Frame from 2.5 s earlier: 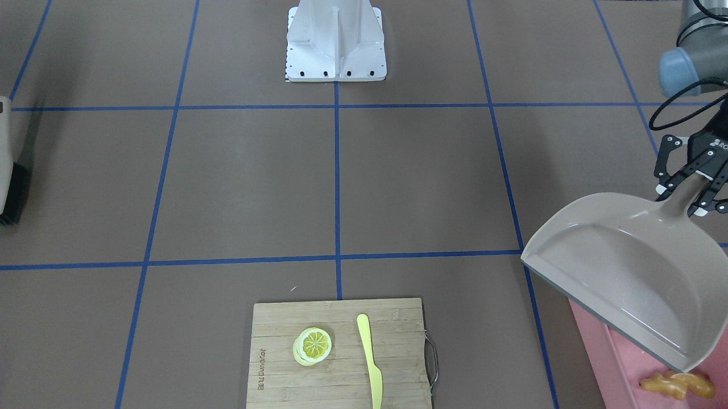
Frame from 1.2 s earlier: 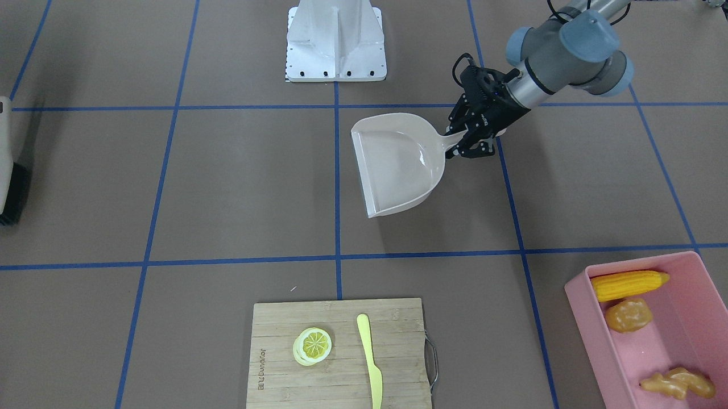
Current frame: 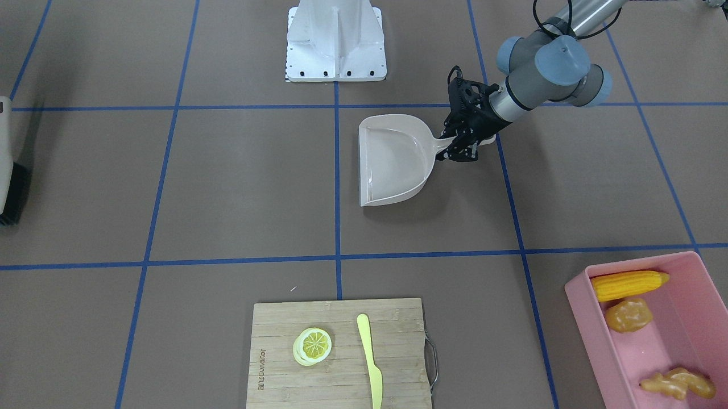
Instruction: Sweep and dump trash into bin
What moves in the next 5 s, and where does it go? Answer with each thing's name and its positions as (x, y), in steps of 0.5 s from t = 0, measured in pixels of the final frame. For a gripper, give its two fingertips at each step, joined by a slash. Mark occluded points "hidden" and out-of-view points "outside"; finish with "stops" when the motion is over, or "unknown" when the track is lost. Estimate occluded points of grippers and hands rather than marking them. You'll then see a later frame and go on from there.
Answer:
white plastic dustpan: (405, 157) (402, 159) (400, 161) (397, 164) (397, 169) stops
robot's left gripper: (437, 159)/(436, 147) (435, 160)/(434, 148) (431, 163)/(430, 151) (429, 165)/(427, 153) (429, 170)/(428, 158) (429, 173)/(427, 160) (437, 183)/(431, 150) (456, 183)/(447, 148) (532, 212)/(507, 176) (623, 230)/(577, 198) (651, 218)/(598, 195)

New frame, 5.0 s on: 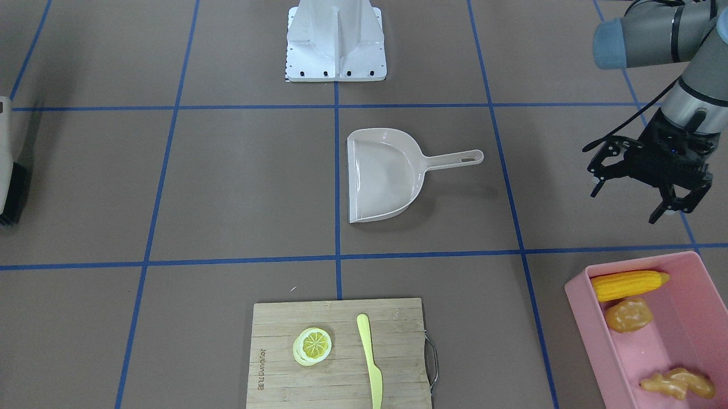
robot's left gripper: (649, 219)/(596, 195) (692, 190)/(643, 170) outside/(695, 137) outside/(717, 116) outside outside stops

